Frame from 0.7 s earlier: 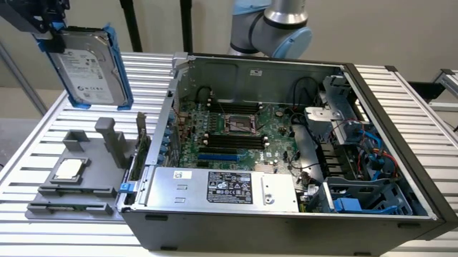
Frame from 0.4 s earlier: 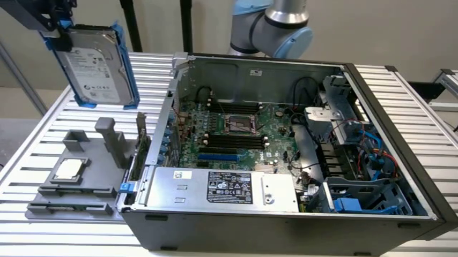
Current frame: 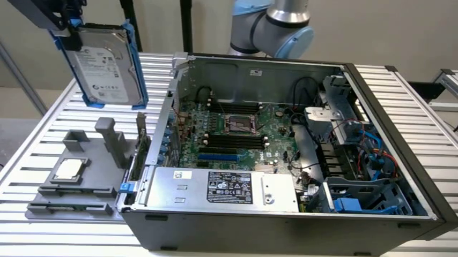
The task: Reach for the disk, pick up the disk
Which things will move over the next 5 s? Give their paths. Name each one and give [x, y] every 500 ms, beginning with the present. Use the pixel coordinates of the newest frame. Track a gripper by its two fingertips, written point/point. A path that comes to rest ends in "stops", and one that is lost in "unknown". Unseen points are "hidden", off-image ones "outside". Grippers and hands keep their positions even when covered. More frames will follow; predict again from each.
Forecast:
hard disk in blue caddy: [103, 66] [114, 65] [125, 65] [139, 65] [152, 67] [166, 69] [182, 73] [198, 77] [215, 81] [232, 85] [250, 90]
gripper: [81, 40]/[75, 48] [93, 39]/[88, 47] [105, 36]/[100, 44] [118, 36]/[113, 44] [131, 38]/[127, 46] [145, 41]/[142, 49] [160, 44]/[157, 53] [176, 47]/[174, 57] [192, 51]/[191, 61] [209, 55]/[209, 65] [227, 59]/[227, 70]

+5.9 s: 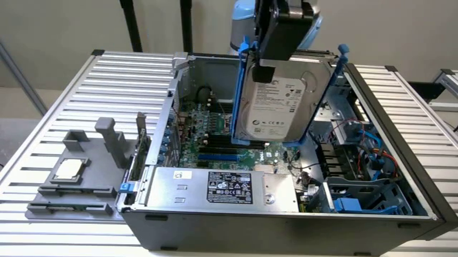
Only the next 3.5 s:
hard disk in blue caddy: [281, 99] [301, 104] [321, 109] [341, 114] [361, 119] [380, 123] [400, 128] [411, 131]
gripper: [261, 67]/[263, 79] [280, 71]/[283, 83] [300, 76]/[305, 88] [321, 81]/[327, 94] [343, 86]/[350, 99] [365, 91]/[374, 105] [388, 96]/[398, 110] [408, 98]/[419, 113]

